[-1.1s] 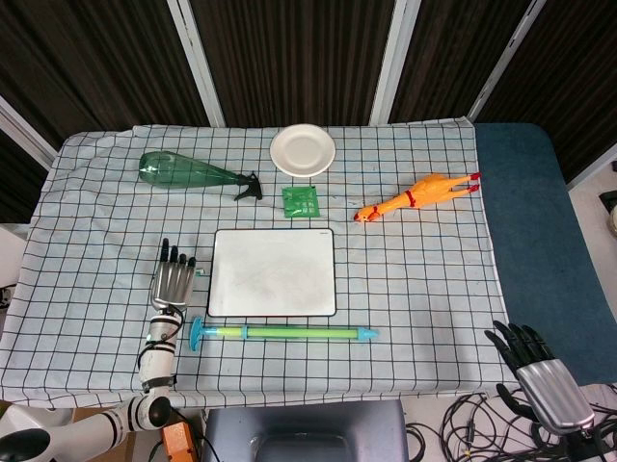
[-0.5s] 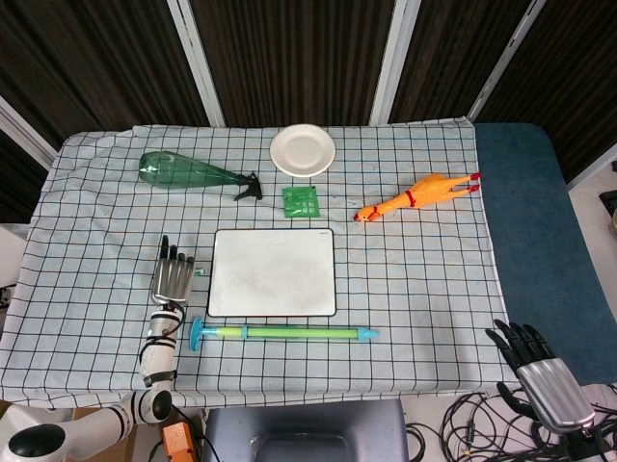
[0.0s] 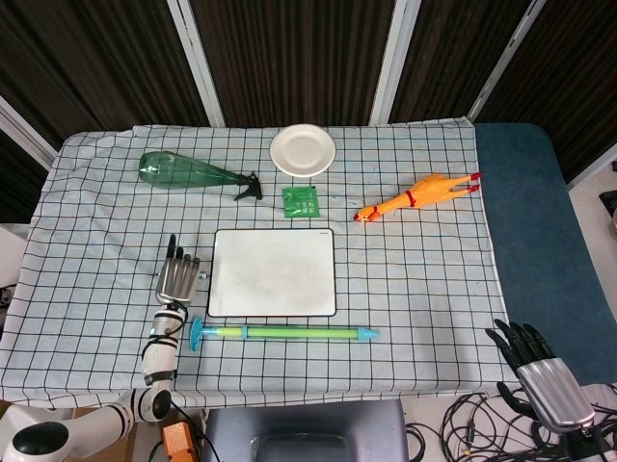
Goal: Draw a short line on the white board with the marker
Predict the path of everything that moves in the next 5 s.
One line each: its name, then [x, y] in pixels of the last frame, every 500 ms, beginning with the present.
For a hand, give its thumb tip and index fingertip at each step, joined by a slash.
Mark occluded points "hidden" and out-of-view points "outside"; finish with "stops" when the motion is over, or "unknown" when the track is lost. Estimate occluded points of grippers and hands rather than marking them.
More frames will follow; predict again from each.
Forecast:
green and white marker: [186, 275] [192, 272] [213, 270] [264, 269] [278, 273] [279, 279] [277, 281] [274, 281] [267, 281] [258, 280] [247, 272]
left robot hand: [191, 278]/[197, 260] [198, 276]/[202, 258] [218, 274]/[216, 259] [268, 272]/[262, 260] [282, 275]/[278, 265] [285, 281]/[281, 269] [282, 283]/[278, 271] [279, 284]/[275, 272] [272, 284]/[267, 273] [264, 282]/[259, 271] [253, 275]/[248, 264]

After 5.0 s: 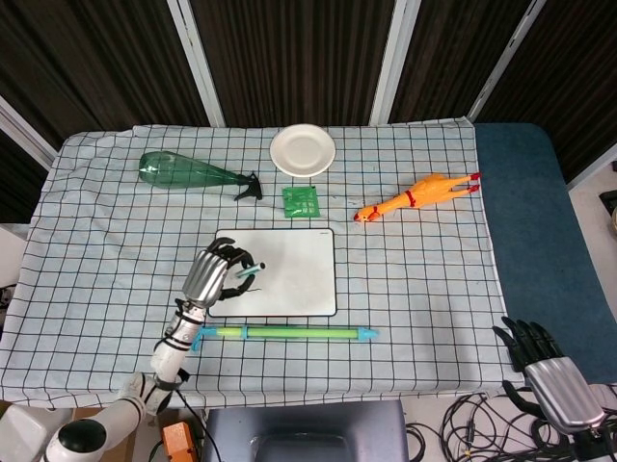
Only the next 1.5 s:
green and white marker: [247, 272] [167, 263] stops
left robot hand: [253, 275]/[248, 264] [171, 267]/[168, 254] [169, 276]/[174, 252] [156, 296]/[158, 255]

